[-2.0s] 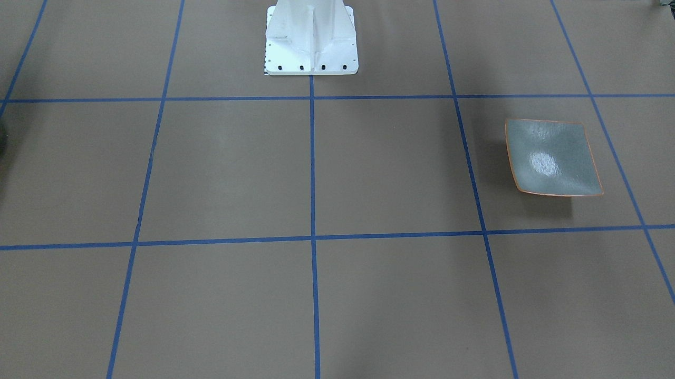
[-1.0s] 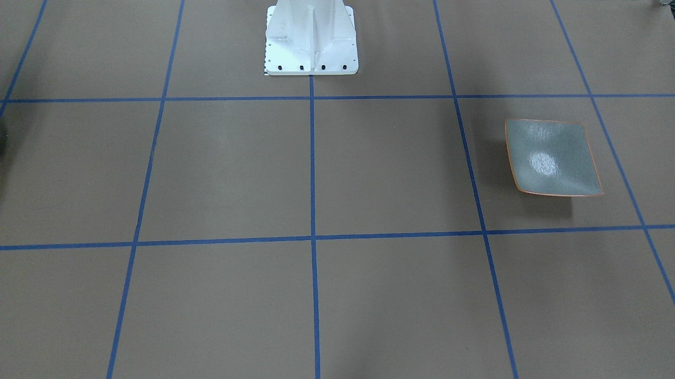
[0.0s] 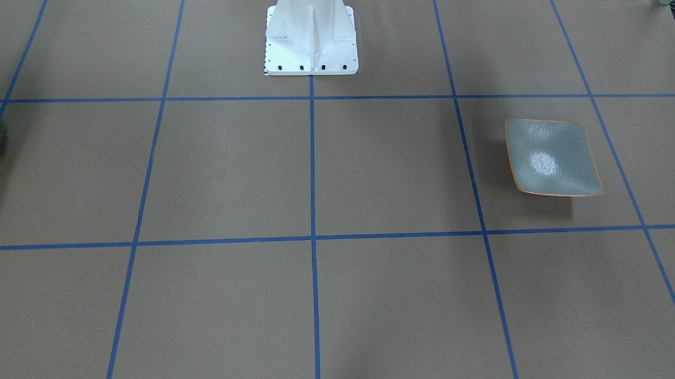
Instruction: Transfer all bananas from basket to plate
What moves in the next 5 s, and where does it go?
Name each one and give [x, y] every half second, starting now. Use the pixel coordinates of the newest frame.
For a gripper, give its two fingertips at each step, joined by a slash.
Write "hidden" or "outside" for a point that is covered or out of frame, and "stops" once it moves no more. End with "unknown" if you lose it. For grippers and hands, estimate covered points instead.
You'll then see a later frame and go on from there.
yellow banana: hidden hidden hidden hidden hidden hidden [194, 147] [228, 126] [262, 106] [271, 100] [273, 98]
robot's left gripper: outside outside outside outside outside outside/[642, 152] [584, 160]/[552, 156] [479, 139]/[449, 136] [388, 118]/[358, 112] [336, 84]/[303, 75] [318, 72]/[284, 62]
robot's right gripper: outside outside outside outside outside [125, 199]/[104, 199] [211, 169]/[192, 169] [254, 141]/[236, 142] [276, 125]/[258, 127] [279, 123]/[261, 125] [280, 121]/[262, 125]

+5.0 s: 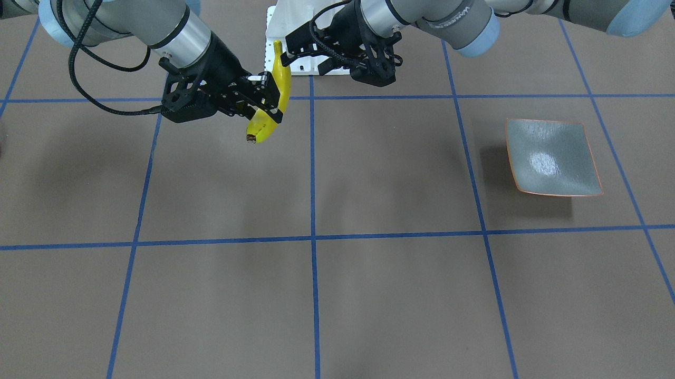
yellow banana: [273, 98] [274, 93] [274, 89] [274, 85] [274, 84] [276, 85] [279, 88] [282, 91] [333, 108] [417, 130] [507, 141]
robot's left gripper: [319, 72]/[285, 63] [311, 70]/[276, 60] [301, 74]/[267, 64] [294, 76]/[263, 66] [291, 77]/[263, 69] [283, 75]/[265, 70] [284, 75]/[267, 70] [286, 78]/[270, 74] [318, 97]/[303, 95] [417, 114]/[405, 115] [501, 123]/[492, 126]
robot's right gripper: [280, 121]/[262, 125] [282, 118]/[264, 121] [282, 109]/[264, 114] [282, 105]/[264, 110] [282, 102]/[264, 107] [281, 102]/[264, 107] [284, 100]/[255, 108] [277, 96]/[240, 107] [205, 116]/[170, 122] [119, 166]/[84, 170] [66, 199]/[29, 202]

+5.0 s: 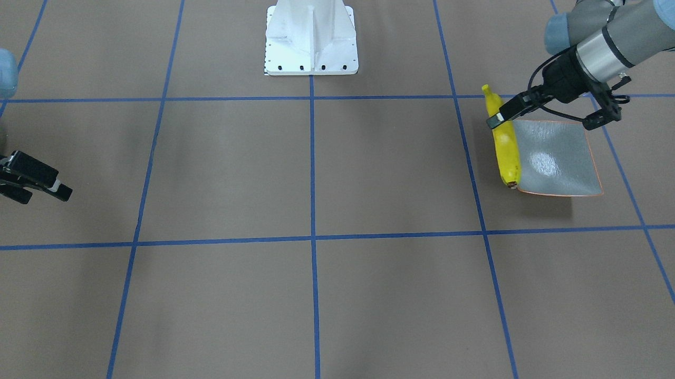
yellow banana: [505, 140] [537, 148] [568, 156] [565, 159] [559, 160] stops
robot's left gripper: [497, 122]/[487, 125] [550, 135]/[541, 140] [568, 140]/[558, 145] [581, 137]/[563, 146] [588, 135]/[567, 145] [625, 155]/[594, 163] [635, 168]/[601, 175] stops
robot's right gripper: [69, 197]/[32, 200] [31, 223]/outside [15, 227]/outside [5, 229]/outside outside outside outside outside outside outside outside

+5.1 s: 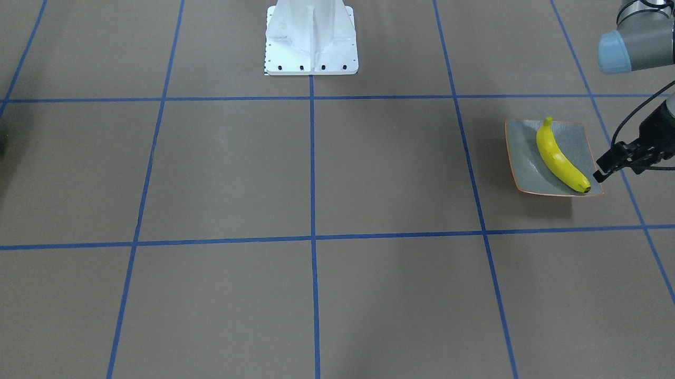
curved yellow banana: hidden hidden hidden hidden hidden hidden hidden hidden [224, 150] [262, 139] [301, 129]
robot's left gripper: [633, 172]/[598, 179] [633, 172]/[597, 179] [632, 171]/[597, 178] [630, 171]/[595, 178] [629, 171]/[594, 177] [622, 171]/[587, 177] [594, 178]/[559, 184] [486, 171]/[455, 176] [417, 146]/[387, 143] [373, 120]/[341, 112] [342, 113]/[310, 104]
robot's right gripper: outside outside outside outside outside outside [2, 193]/outside [160, 191]/[140, 190] [230, 186]/[212, 182] [289, 171]/[271, 165] [307, 163]/[290, 156]

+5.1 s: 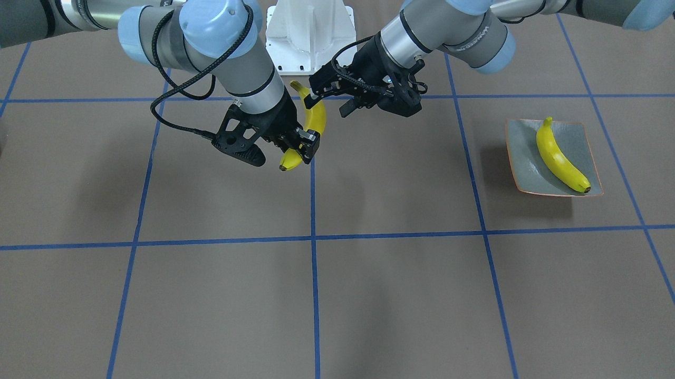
curved yellow banana: [309, 126] [310, 124] [310, 123] [311, 122] [312, 122] [313, 122] [319, 128] [352, 143] [409, 157] [474, 168] [516, 171]
robot's left gripper: [341, 114]/[308, 106] [341, 120]/[308, 112] [335, 118]/[303, 111] [330, 117]/[299, 111] [320, 117]/[302, 114] [318, 116]/[303, 114] [321, 119]/[306, 116] [346, 133]/[332, 132] [414, 152]/[402, 155] [470, 159]/[460, 165] [507, 155]/[499, 162]
robot's right gripper: [308, 162]/[291, 155] [310, 160]/[293, 154] [310, 159]/[293, 153] [312, 159]/[295, 152] [313, 158]/[296, 152] [325, 152]/[297, 146] [312, 151]/[275, 142] [270, 158]/[235, 147] [213, 165]/[178, 155] [159, 169]/[125, 160] [101, 177]/[67, 170]

